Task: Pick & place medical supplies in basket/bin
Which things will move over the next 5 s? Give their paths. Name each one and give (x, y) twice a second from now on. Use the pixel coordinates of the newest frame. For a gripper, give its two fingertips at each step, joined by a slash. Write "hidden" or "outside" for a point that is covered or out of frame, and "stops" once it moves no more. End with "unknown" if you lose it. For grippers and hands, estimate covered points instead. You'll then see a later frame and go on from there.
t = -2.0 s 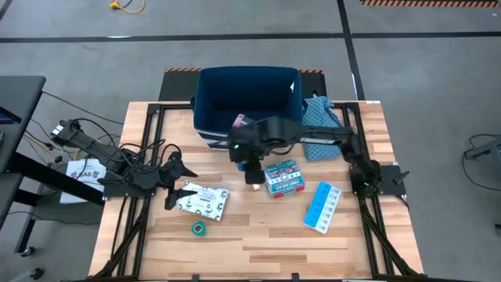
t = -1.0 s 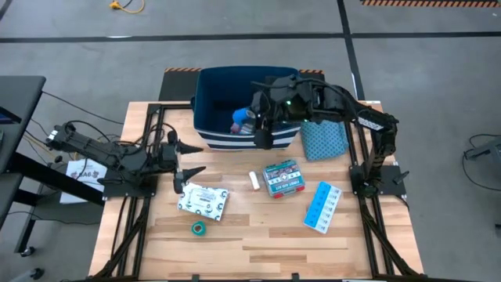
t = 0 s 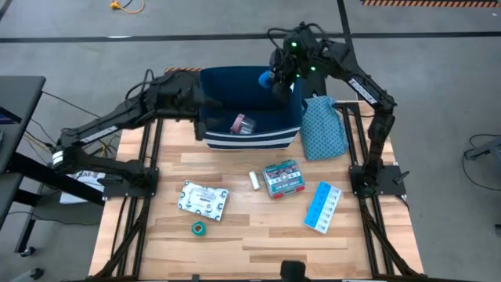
small blue bottle: (267, 80) (267, 93) (268, 97) (267, 100) (262, 109) (258, 115) hidden (259, 116) stops
robot's left gripper: (223, 104)/(226, 119) (228, 102)/(231, 116) (228, 102)/(231, 115) (228, 103)/(231, 117) (229, 103)/(231, 117) (211, 106)/(213, 121) (180, 133)/(180, 148) (177, 148)/(172, 164) (188, 185)/(179, 200) (193, 213)/(185, 230) (193, 216)/(188, 233)
robot's right gripper: (266, 83)/(268, 75) (266, 95)/(268, 89) (269, 98)/(271, 90) (268, 101)/(271, 92) (265, 104)/(268, 93) (268, 96)/(272, 84) (271, 119)/(274, 106) (248, 165)/(250, 149) (250, 202)/(253, 188) (253, 213)/(257, 199) (254, 214)/(257, 200)

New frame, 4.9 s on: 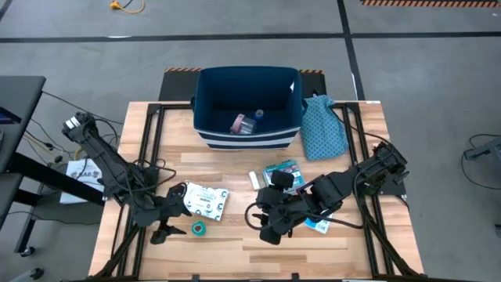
green bandage roll: (199, 228) (199, 228) (199, 228) (199, 228) (199, 228) (199, 228) hidden hidden hidden (198, 216) (200, 188)
robot's left gripper: (192, 216)/(187, 233) (196, 219)/(192, 235) (199, 220)/(195, 235) (198, 221)/(194, 236) (199, 221)/(196, 237) (201, 222)/(198, 237) (202, 223)/(199, 236) (202, 226)/(200, 236) (199, 228)/(197, 237) (201, 210)/(199, 221) (201, 177)/(200, 189)
robot's right gripper: (254, 214)/(257, 200) (254, 214)/(257, 200) (254, 214)/(257, 200) (254, 214)/(257, 200) (254, 214)/(257, 200) (254, 214)/(257, 200) (253, 214)/(257, 200) (253, 214)/(257, 200) (253, 214)/(257, 201) (253, 211)/(258, 198) (256, 192)/(262, 180)

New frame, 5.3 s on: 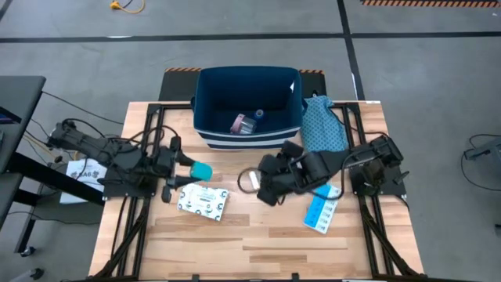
green bandage roll: (201, 171) (211, 132) (229, 100) (249, 89) (258, 94) (267, 99) (267, 109) (264, 120) (261, 132) stops
robot's left gripper: (204, 165)/(203, 176) (211, 124)/(212, 135) (230, 93)/(232, 103) (253, 85)/(255, 92) (268, 82)/(270, 89) (270, 92)/(272, 102) (271, 95)/(274, 107) (270, 102)/(271, 114) (252, 102)/(252, 118) (230, 118)/(228, 135) (193, 131)/(189, 147)
robot's right gripper: (263, 174)/(269, 163) (273, 148)/(276, 139) (291, 144)/(294, 136) (301, 141)/(303, 134) (303, 145)/(305, 138) (303, 145)/(305, 138) (304, 145)/(306, 138) (302, 152)/(304, 145) (298, 150)/(299, 143) (291, 149)/(292, 141) (266, 154)/(268, 148)

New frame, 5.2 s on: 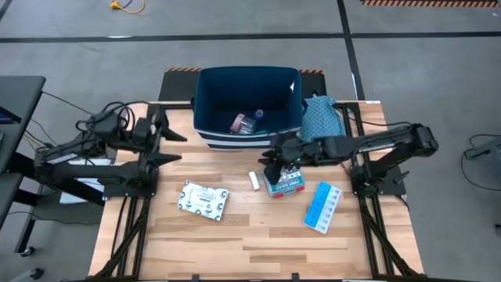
robot's left gripper: (187, 140)/(182, 156) (180, 145)/(174, 161) stops
robot's right gripper: (259, 160)/(262, 155) (249, 178)/(254, 174) (241, 183)/(250, 176) (245, 184)/(254, 177) (248, 184)/(256, 177) (248, 182)/(256, 174) (250, 184)/(254, 173) (252, 180)/(256, 170) (252, 184)/(256, 174) (250, 188)/(253, 178) (242, 184)/(242, 181)

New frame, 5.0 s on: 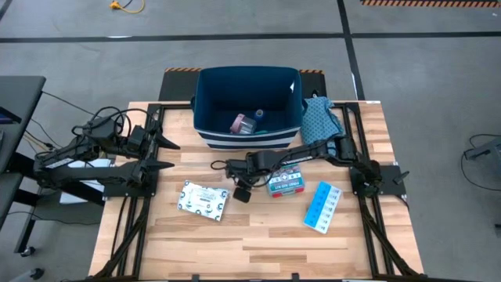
white gauze roll: hidden hidden (223, 126) (240, 90) (241, 88) (239, 98) (236, 107) (234, 115) hidden hidden hidden
robot's left gripper: (181, 148)/(176, 164) (181, 148)/(176, 164) (181, 148)/(176, 164) (181, 148)/(176, 163) (186, 131)/(187, 145) (201, 126)/(204, 139) (206, 125)/(210, 138) (210, 127)/(213, 140) (210, 128)/(214, 140) (211, 131)/(214, 144) (212, 139)/(213, 152)
robot's right gripper: (242, 184)/(242, 181) (226, 171)/(227, 169) (222, 130)/(223, 128) (239, 93)/(240, 90) (241, 91)/(241, 89) (236, 103)/(236, 101) (235, 120)/(235, 118) (236, 120)/(236, 115) (237, 121)/(238, 110) (241, 111)/(242, 99) (255, 101)/(257, 87)

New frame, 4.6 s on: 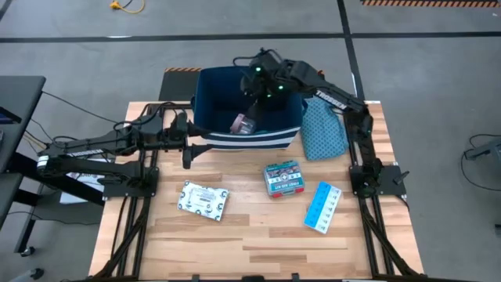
robot's left gripper: (211, 132)/(214, 145) (211, 140)/(212, 153) (202, 157)/(202, 169) (184, 176)/(182, 187) (174, 173)/(170, 185) (171, 170)/(168, 183) (167, 165)/(165, 178) (173, 173)/(172, 182) (174, 183)/(175, 189) (176, 183)/(179, 190) (179, 183)/(183, 190)
robot's right gripper: (242, 109)/(244, 96) (259, 100)/(261, 86) (278, 110)/(281, 98) (268, 126)/(274, 115) (240, 167)/(249, 156) (217, 197)/(228, 188) (214, 209)/(226, 204) (216, 202)/(228, 196) (216, 196)/(228, 190) (215, 199)/(226, 192) (214, 196)/(226, 187)

